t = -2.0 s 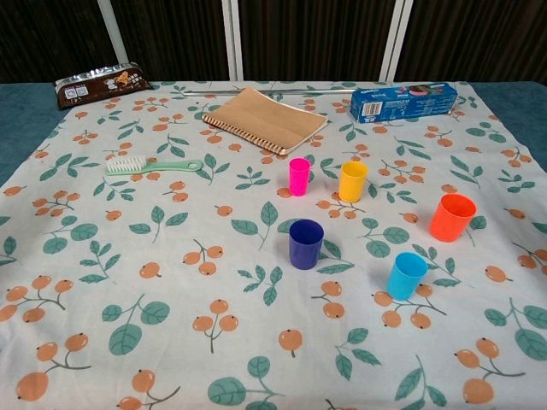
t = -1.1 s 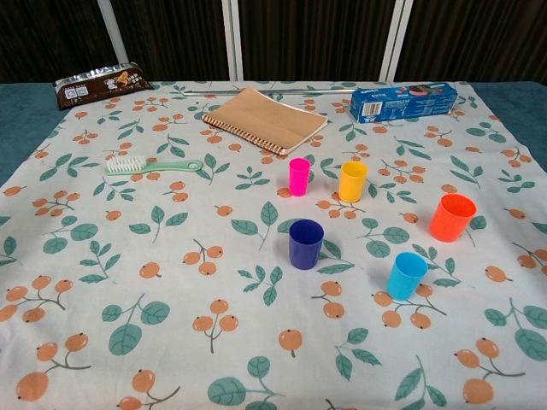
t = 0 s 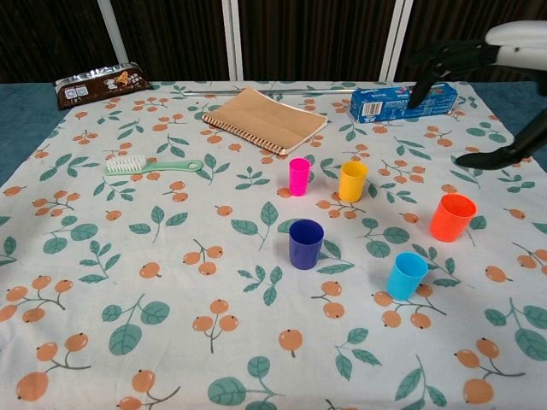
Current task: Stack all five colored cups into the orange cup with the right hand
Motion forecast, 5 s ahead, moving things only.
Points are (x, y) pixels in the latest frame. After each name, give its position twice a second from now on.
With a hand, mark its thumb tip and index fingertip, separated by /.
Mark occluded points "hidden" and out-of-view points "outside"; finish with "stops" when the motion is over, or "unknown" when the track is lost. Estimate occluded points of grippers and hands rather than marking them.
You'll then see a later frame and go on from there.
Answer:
dark blue cup: (306, 244) (306, 244) (306, 244) (306, 244) (306, 244) (306, 244) (306, 245) (307, 246) (316, 223) (403, 153) (457, 164)
silver and black robot hand: (457, 161)/(410, 106) (366, 201)/(329, 152) (345, 225)/(309, 178) (335, 244)/(296, 199) (334, 253)/(295, 208) (325, 253)/(290, 212) (316, 248)/(290, 218) (317, 250)/(295, 223) (327, 227)/(305, 201) (417, 154)/(392, 130) (473, 165)/(445, 142)

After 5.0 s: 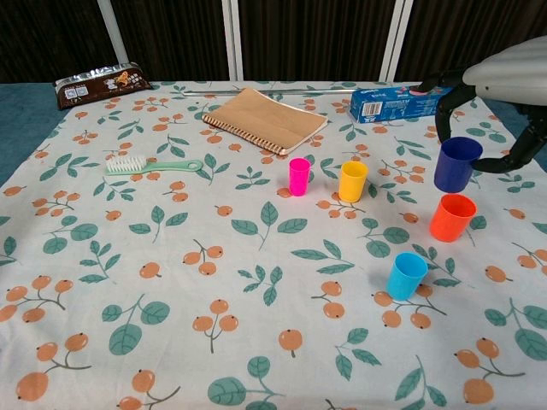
dark blue cup: (457, 164) (458, 180) (467, 186) (465, 188) (461, 199) (455, 216) stops
silver and black robot hand: (473, 165)/(445, 142) (473, 181)/(447, 159) (481, 187)/(456, 167) (480, 188)/(454, 168) (481, 191)/(443, 155) (463, 181)/(411, 125) (418, 156)/(381, 112) (385, 166)/(362, 138) (370, 175)/(351, 151) (363, 180)/(346, 158) (359, 180)/(345, 161)

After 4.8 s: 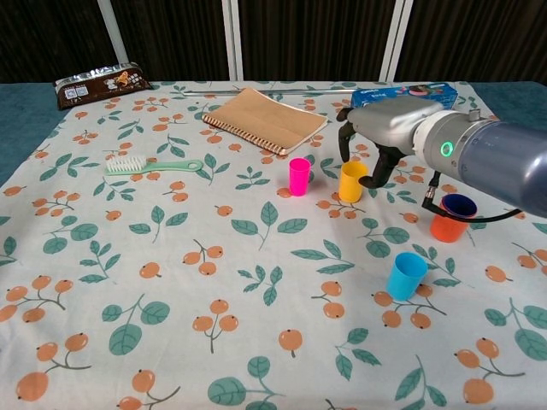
yellow cup: (352, 181) (352, 181) (357, 167) (375, 150) (442, 144) (467, 164) (467, 185) (468, 194) (459, 209) (456, 215) (456, 215)
silver and black robot hand: (360, 180)/(345, 161) (358, 180)/(344, 162) (365, 166)/(350, 148) (385, 148)/(369, 130) (458, 143)/(435, 121) (484, 165)/(460, 141) (485, 185)/(460, 163) (491, 194)/(461, 163) (513, 204)/(456, 134) (524, 254)/(447, 164) (488, 283)/(425, 211)

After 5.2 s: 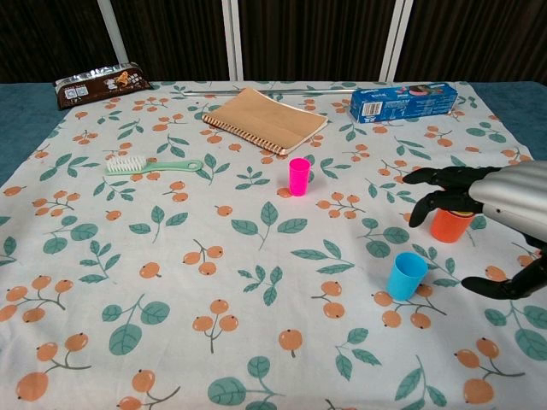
light blue cup: (407, 276) (407, 276) (407, 276) (407, 276) (407, 276) (408, 276) (415, 262) (435, 227) (469, 190) (476, 186) (471, 197)
silver and black robot hand: (463, 283)/(413, 225) (444, 275)/(405, 235) (439, 280)/(402, 243) (432, 285)/(400, 252) (427, 284)/(398, 255) (424, 284)/(399, 258) (430, 269)/(407, 244) (452, 233)/(428, 209) (486, 192)/(461, 172) (492, 188)/(468, 168) (490, 194)/(461, 165)

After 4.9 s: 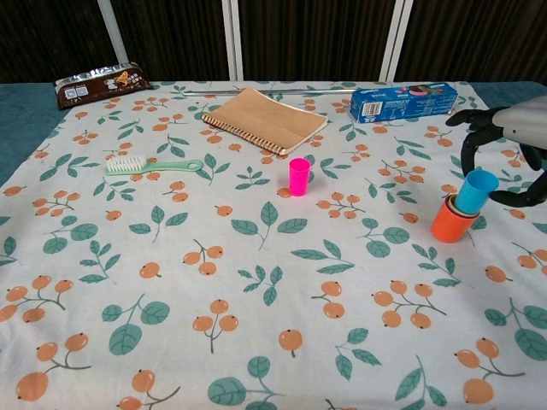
light blue cup: (475, 192) (456, 214) stops
silver and black robot hand: (491, 195)/(468, 175) (485, 192)/(433, 125) (448, 152)/(402, 90) (353, 151)/(322, 108) (319, 165)/(300, 138) (310, 171)/(294, 147) (307, 175)/(295, 155) (301, 177)/(292, 160) (301, 177)/(293, 160) (302, 176)/(294, 159) (308, 170)/(300, 152)

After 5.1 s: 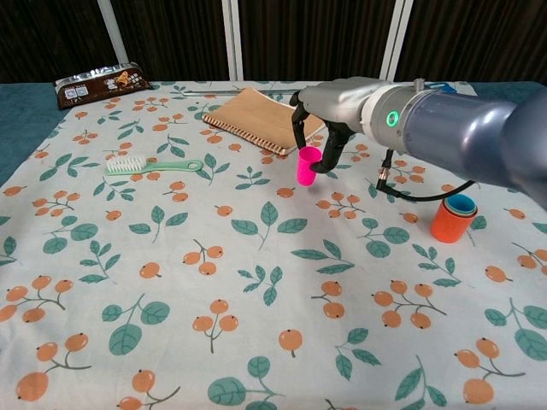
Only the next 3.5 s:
pink cup: (309, 166) (405, 146) (466, 165) (473, 183) (468, 197) (456, 214) stops
silver and black robot hand: (311, 167)/(303, 149) (415, 148)/(397, 129) (477, 167)/(458, 148) (484, 186)/(465, 167) (484, 194)/(465, 174) outside outside outside

